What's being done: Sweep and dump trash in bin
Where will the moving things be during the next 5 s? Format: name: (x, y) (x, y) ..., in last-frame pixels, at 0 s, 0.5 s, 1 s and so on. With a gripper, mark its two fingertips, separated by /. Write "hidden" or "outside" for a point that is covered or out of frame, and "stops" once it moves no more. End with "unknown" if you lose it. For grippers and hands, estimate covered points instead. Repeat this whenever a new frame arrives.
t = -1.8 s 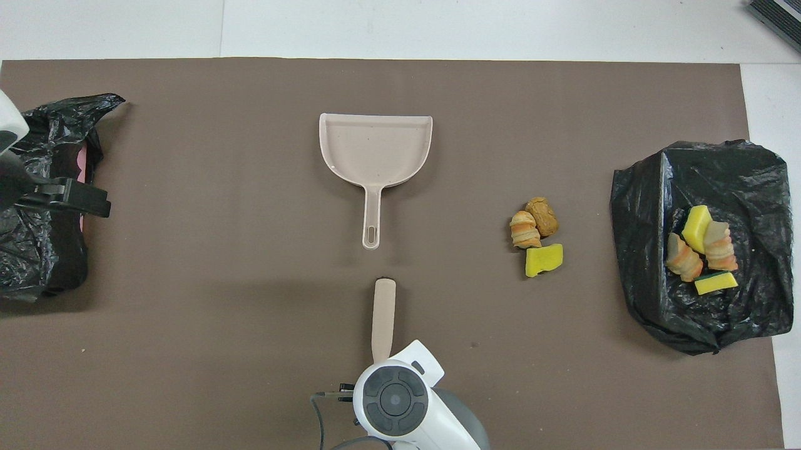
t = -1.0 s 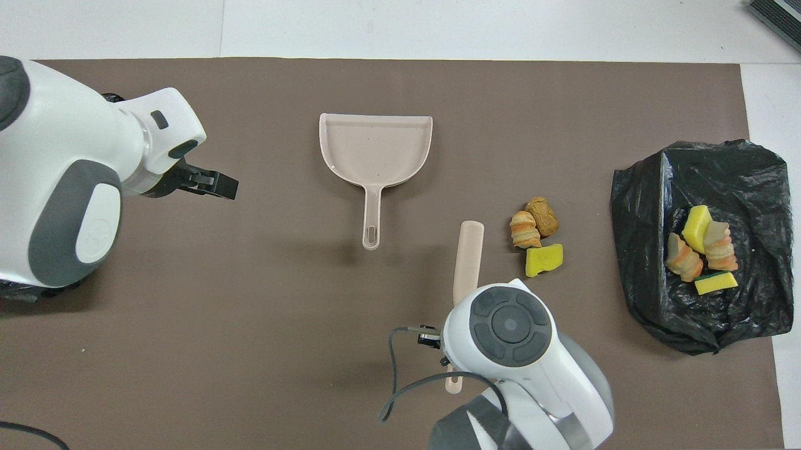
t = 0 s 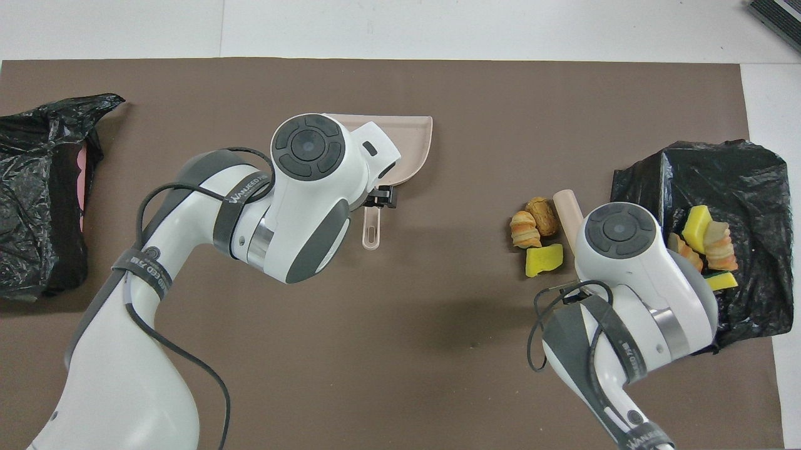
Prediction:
beige dustpan: (376, 162) (376, 162) (376, 162) (370, 160) (353, 179) (335, 209) (332, 244) (343, 267) (359, 272) (366, 264) (365, 256)
beige hand brush: (586, 269) (553, 275) (565, 277) (582, 294) (558, 294) (531, 293) (515, 296) (479, 299) (421, 310) (403, 305) (424, 303)
striped toy croissant: (524, 230) (491, 239) (484, 240) (483, 240) (483, 240) (477, 241) (466, 242) (434, 248) (383, 266) (366, 263) (359, 255)
brown toy nugget: (542, 216) (517, 222) (505, 225) (503, 225) (503, 225) (498, 225) (486, 226) (453, 227) (407, 231) (390, 220) (383, 212)
yellow sponge piece: (544, 260) (519, 266) (514, 271) (513, 271) (510, 272) (499, 275) (483, 278) (450, 284) (400, 303) (377, 297) (380, 286)
robot's left gripper: (379, 200)/(330, 196) (394, 210)/(348, 206) (387, 212)/(355, 209) (373, 212)/(357, 211) (327, 211)/(311, 206) (283, 243)/(273, 230) (275, 289)/(268, 274) (283, 290)/(278, 274) (297, 294)/(295, 278) (307, 283)/(306, 267) (303, 275)/(301, 260)
robot's right gripper: (605, 293)/(591, 297) (565, 304)/(551, 306) (588, 314)/(572, 315) (603, 331)/(588, 332) (575, 319)/(561, 320) (538, 322)/(524, 323) (516, 327)/(503, 327) (478, 329)/(465, 329) (420, 348)/(407, 348) (402, 342)/(390, 341) (436, 338)/(423, 340)

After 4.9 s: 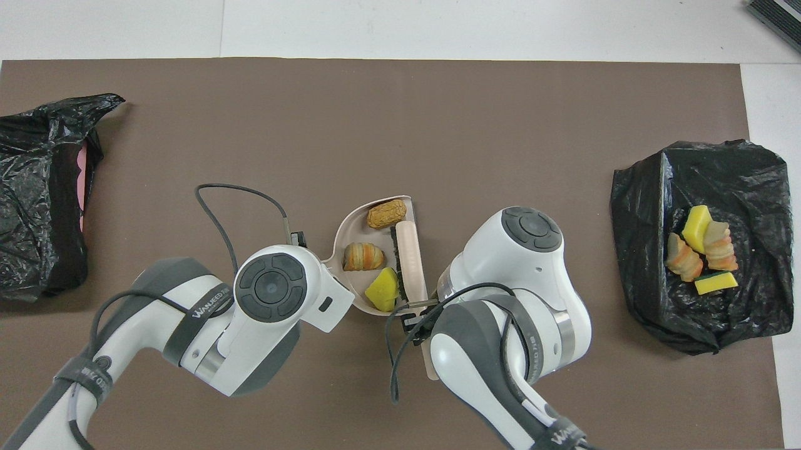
beige dustpan: (368, 257) (354, 252) (341, 246) (280, 209) (194, 191) (139, 194) (4, 212) (0, 205) (0, 200) hidden hidden
beige hand brush: (419, 301) (440, 307) (462, 312) (442, 332) (424, 352) stops
striped toy croissant: (363, 256) (349, 251) (334, 246) (273, 212) (190, 195) (139, 197) (4, 215) hidden hidden hidden (5, 156)
brown toy nugget: (387, 214) (371, 207) (354, 200) (293, 160) (217, 138) (169, 141) (22, 157) (7, 148) (0, 143) hidden (33, 141)
yellow sponge piece: (382, 289) (375, 279) (369, 269) (307, 235) (223, 220) (167, 223) (11, 239) hidden hidden hidden (1, 212)
robot's left gripper: (305, 276)/(303, 261) (298, 274)/(296, 259) (275, 266)/(272, 250) (202, 232)/(199, 215) (96, 216)/(95, 197) outside outside outside outside outside outside
robot's right gripper: (430, 337)/(417, 339) (465, 330)/(452, 332) (474, 348)/(459, 349) (449, 369)/(435, 369) (434, 387)/(420, 387) (435, 389)/(422, 389) (438, 390)/(405, 391) (453, 329)/(403, 327) (508, 256)/(455, 252) (547, 231)/(492, 223) (643, 217)/(583, 213)

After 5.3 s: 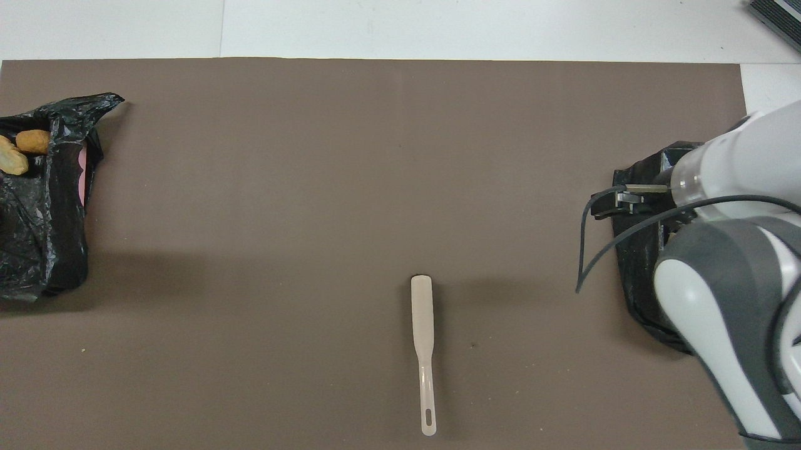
beige dustpan: hidden hidden (68, 169) (115, 164) (204, 153) (296, 172) (358, 187) (392, 186) (403, 182) stops
robot's left gripper: outside outside outside (66, 221)/(49, 211) (179, 215)/(160, 211) (295, 236)/(277, 233) (368, 233)/(351, 231) (399, 241)/(383, 240) (408, 219)/(383, 218) (370, 194)/(320, 200) (292, 157)/(243, 172)
robot's right gripper: (696, 215)/(634, 210) (754, 214)/(690, 217) (754, 218)/(688, 216) (793, 232)/(720, 229) (790, 232)/(717, 229) (792, 232)/(719, 229) outside/(728, 224) stops

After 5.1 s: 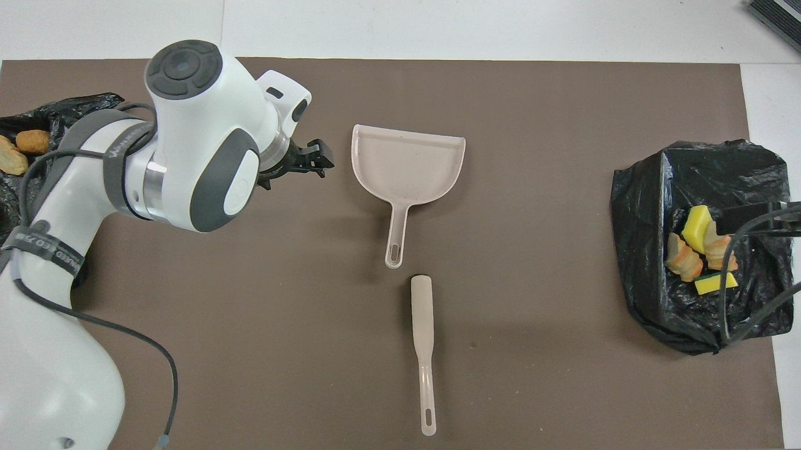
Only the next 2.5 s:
robot's left gripper: (277, 152)/(227, 169) (172, 144)/(118, 158) (102, 174)/(41, 175) (77, 203)/(10, 202) (67, 209)/outside (66, 209)/outside

